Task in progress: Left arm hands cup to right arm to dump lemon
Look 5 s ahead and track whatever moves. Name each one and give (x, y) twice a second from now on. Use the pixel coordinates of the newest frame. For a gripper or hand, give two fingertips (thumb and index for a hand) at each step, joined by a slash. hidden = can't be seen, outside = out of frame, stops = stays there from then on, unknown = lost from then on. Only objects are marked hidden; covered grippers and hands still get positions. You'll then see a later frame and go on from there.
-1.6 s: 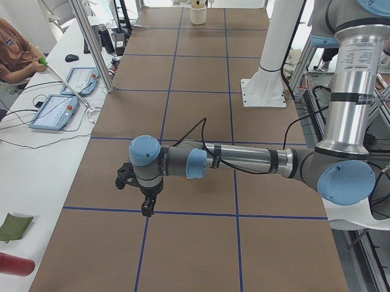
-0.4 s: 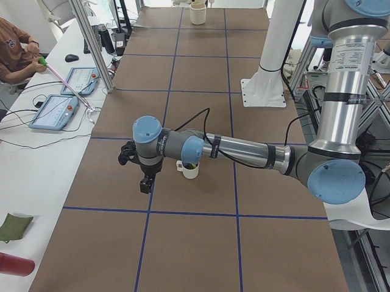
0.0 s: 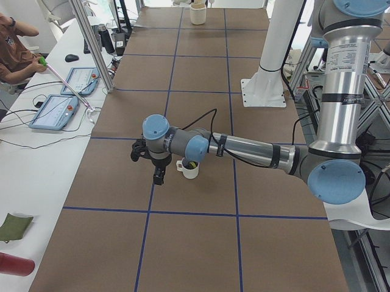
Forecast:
white cup: (190, 169) (190, 169) (190, 169) (186, 164) (178, 152) (170, 140) (161, 117) (154, 87) (160, 76) (161, 70) (165, 66)
hand on the left: (3, 18)/(1, 15) (17, 33)/(17, 32) (32, 48)/(34, 49) (40, 57)/(44, 60) stops
robot's left gripper: (166, 182)/(171, 164) (184, 180)/(187, 162) (190, 179)/(193, 162) (192, 180)/(194, 165) (190, 172)/(191, 170) (177, 155)/(177, 154) (160, 119)/(160, 118) (159, 89)/(158, 88) (165, 76)/(165, 75) (166, 69)/(165, 69) (170, 62)/(169, 62)
robot's right gripper: (193, 4)/(192, 1) (192, 4)/(192, 1) (192, 5)/(192, 2) (192, 5)/(192, 2) (192, 4)/(192, 2) (187, 3)/(185, 0) (178, 8)/(175, 5) (168, 22)/(165, 18) (172, 37)/(166, 33) (186, 55)/(178, 50) (188, 59)/(181, 53)

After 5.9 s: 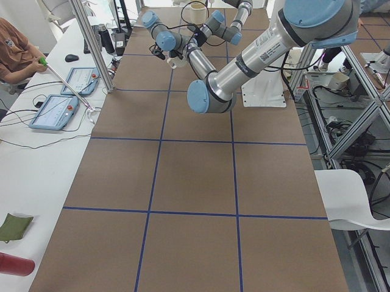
white cup: (178, 60) (181, 60) (183, 60) (183, 59) (182, 58) (182, 58) (178, 46) (172, 24) (169, 6) (174, 3) (177, 1)
robot's left gripper: (182, 58)/(182, 58) (186, 58)/(185, 58) (188, 57)/(188, 57) (189, 57)/(188, 57) (189, 58)/(186, 55) (184, 58)/(175, 51) (167, 56)/(156, 47) (154, 68)/(144, 58) (157, 75)/(148, 63) (158, 103)/(155, 89) (157, 113)/(155, 98)
robot's right gripper: (187, 60)/(180, 54) (187, 60)/(180, 54) (187, 61)/(179, 55) (187, 62)/(179, 56) (186, 62)/(180, 56) (186, 62)/(180, 56) (179, 56)/(175, 49) (165, 31)/(164, 23) (172, 14)/(172, 8) (185, 8)/(184, 4) (193, 4)/(193, 4)

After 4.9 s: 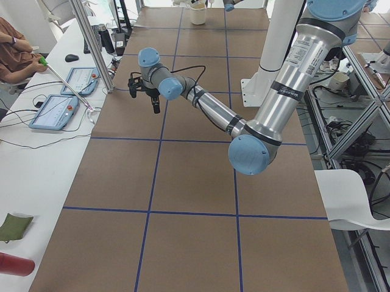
hand on the left: outside outside outside outside outside outside (29, 55)/(29, 61) (32, 56)/(34, 60) (36, 57)/(39, 60) (40, 57)/(44, 60) (40, 57)/(44, 60)
robot's left gripper: (157, 112)/(155, 98) (158, 112)/(156, 98) (158, 112)/(156, 97) (158, 110)/(156, 95) (158, 109)/(156, 95) (157, 109)/(156, 94) (156, 108)/(154, 93) (155, 107)/(153, 92) (154, 107)/(152, 91) (152, 105)/(151, 90) (151, 100)/(150, 85)
robot's right gripper: (191, 4)/(191, 3) (196, 3)/(197, 6) (197, 0)/(199, 7) outside/(197, 5) outside/(196, 4) outside/(196, 2) outside/(196, 0) outside/(197, 0) outside stops

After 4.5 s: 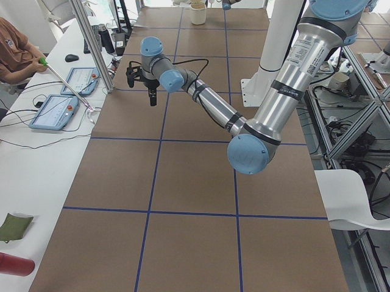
robot's left gripper: (153, 105)/(151, 90) (151, 101)/(150, 86) (151, 99)/(150, 84) (150, 96)/(149, 81) (151, 95)/(150, 80) (151, 95)/(150, 81) (153, 97)/(152, 83) (155, 100)/(154, 86) (154, 103)/(153, 89) stops
robot's right gripper: outside outside outside outside outside outside outside/(197, 1) outside outside outside (153, 9)/(153, 2)

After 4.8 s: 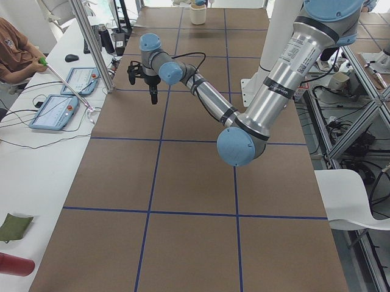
robot's left gripper: (154, 104)/(153, 90) (155, 103)/(154, 89) (161, 99)/(159, 85) (162, 76)/(159, 63) (165, 64)/(162, 51) (167, 58)/(163, 45) (173, 54)/(170, 41) (177, 53)/(175, 41) (177, 53)/(175, 44) stops
robot's right gripper: (157, 2)/outside (153, 18)/(152, 10) (159, 34)/(157, 24) (165, 43)/(163, 33) (172, 50)/(170, 39) (174, 51)/(172, 40) stops

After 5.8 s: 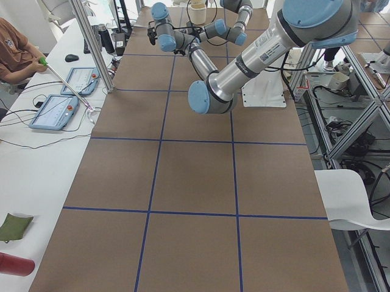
white cup: hidden hidden hidden hidden hidden (135, 64) (118, 82) (119, 106) (138, 125) (157, 145) (171, 161)
robot's left gripper: (174, 51)/(173, 46) (174, 50)/(174, 48) (173, 49)/(173, 49) (167, 47)/(167, 46) (154, 48)/(154, 48) (135, 66)/(135, 65) (117, 83)/(117, 82) (119, 116)/(120, 115) (140, 144)/(140, 143) (158, 159)/(158, 159) (174, 164)/(174, 163)
robot's right gripper: (174, 52)/(172, 41) (174, 52)/(172, 41) (175, 52)/(172, 40) (175, 52)/(172, 40) (175, 52)/(172, 40) (164, 43)/(161, 33) (161, 33)/(158, 28) (165, 22)/(164, 19) (171, 13)/(171, 11) (183, 12)/(183, 9) (192, 12)/(190, 9)

